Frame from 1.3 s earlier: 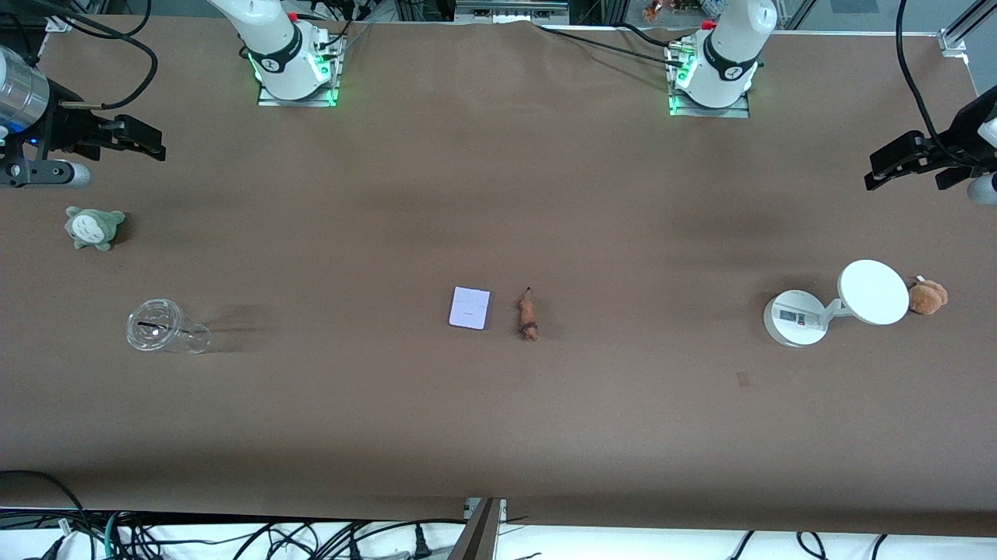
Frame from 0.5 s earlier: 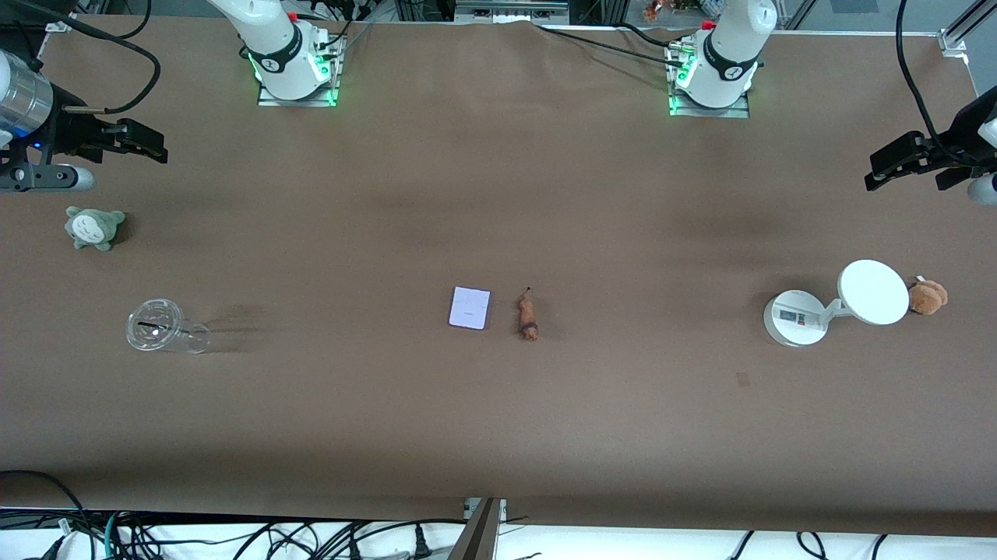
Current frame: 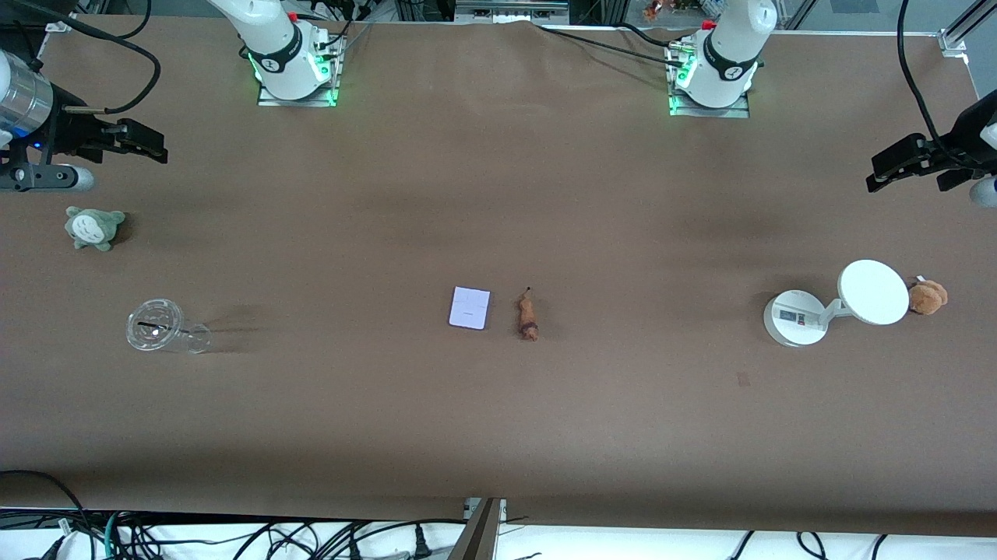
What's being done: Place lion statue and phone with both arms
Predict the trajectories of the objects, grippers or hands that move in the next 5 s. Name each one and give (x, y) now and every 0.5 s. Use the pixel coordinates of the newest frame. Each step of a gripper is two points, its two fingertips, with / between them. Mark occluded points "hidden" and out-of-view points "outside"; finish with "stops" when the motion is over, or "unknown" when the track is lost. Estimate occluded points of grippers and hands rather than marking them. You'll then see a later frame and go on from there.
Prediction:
robot's left gripper: (872, 185)/(938, 183) (873, 187)/(938, 185) (873, 188)/(938, 186) (873, 188)/(938, 186) (870, 188)/(936, 186) (834, 194)/(894, 197) (837, 206)/(896, 207) (813, 221)/(869, 221) (688, 261)/(740, 256) (575, 295)/(621, 287) (521, 313)/(562, 301)

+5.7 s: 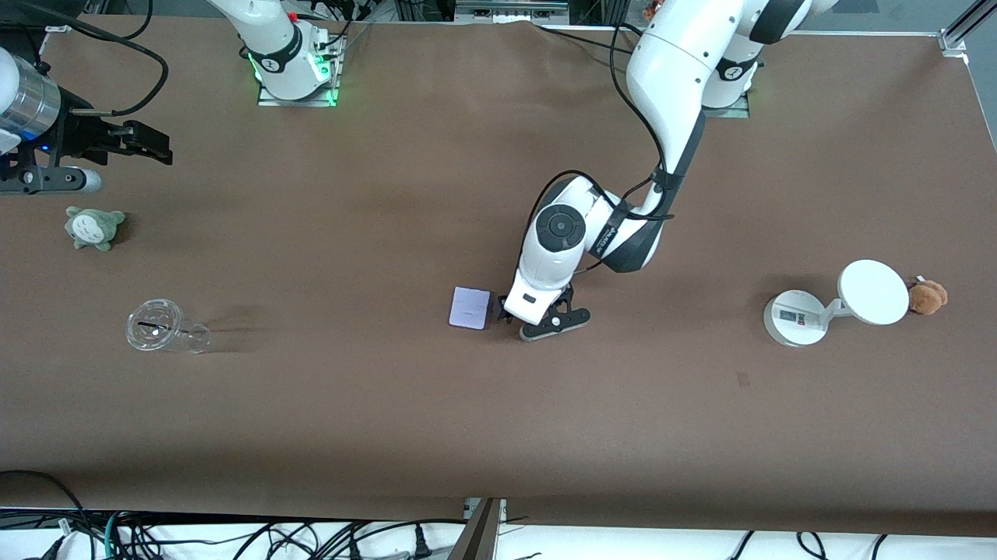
robot's left gripper: (509, 316)/(548, 305) (518, 318)/(537, 313) (541, 320)/(555, 317) (644, 331)/(660, 330) (694, 324)/(709, 325) (691, 320)/(705, 321) (687, 318)/(707, 319) (683, 318)/(725, 322) (713, 270)/(764, 276) (748, 221)/(808, 227) (812, 180)/(878, 182)
robot's right gripper: (108, 159)/(168, 159) (108, 159)/(168, 159) (105, 159)/(165, 159) (105, 159)/(165, 159) (105, 159)/(164, 159) (142, 188)/(197, 187) (240, 241)/(291, 242) (327, 268)/(376, 272) (390, 287)/(436, 293) (434, 306)/(477, 309) (445, 311)/(486, 310)

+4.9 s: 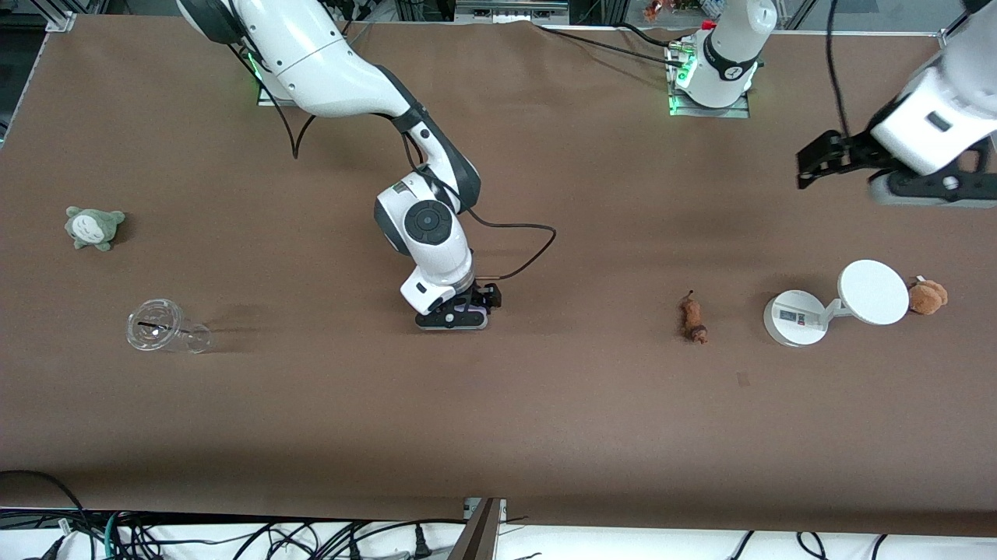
lavender folded phone: (469, 308) (469, 308) (469, 308) (469, 308) (453, 308) (377, 308) (298, 312) (268, 316) (266, 323) (263, 332) (259, 338)
robot's left gripper: (802, 182)/(867, 185) (839, 176)/(905, 173) (841, 185)/(906, 182) (838, 189)/(903, 186) (838, 189)/(903, 186) (834, 188)/(899, 186) stops
robot's right gripper: (445, 311)/(486, 310) (444, 311)/(484, 311) (447, 315)/(487, 315) (448, 315)/(487, 316) (445, 318)/(480, 318) (365, 317)/(404, 312) (255, 323)/(295, 310) (248, 326)/(286, 316) (243, 330)/(278, 327) (247, 340)/(281, 337) (242, 345)/(276, 343)

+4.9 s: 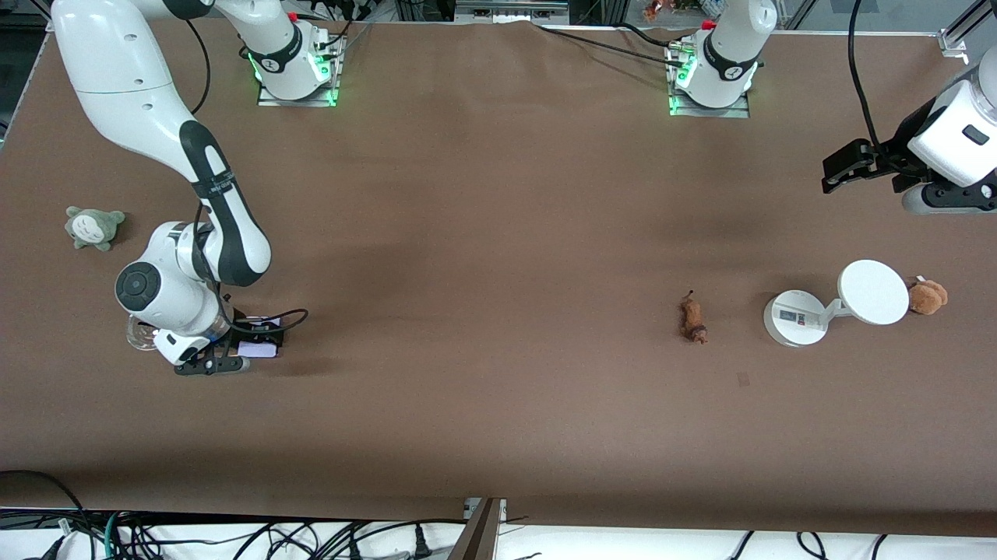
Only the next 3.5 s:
robot's right gripper: (242, 345)/(276, 342) (237, 346)/(276, 343) (224, 341)/(266, 338) (192, 280)/(238, 277) (135, 185)/(189, 181) (100, 143)/(161, 141) (94, 158)/(155, 157) (94, 161)/(155, 160)

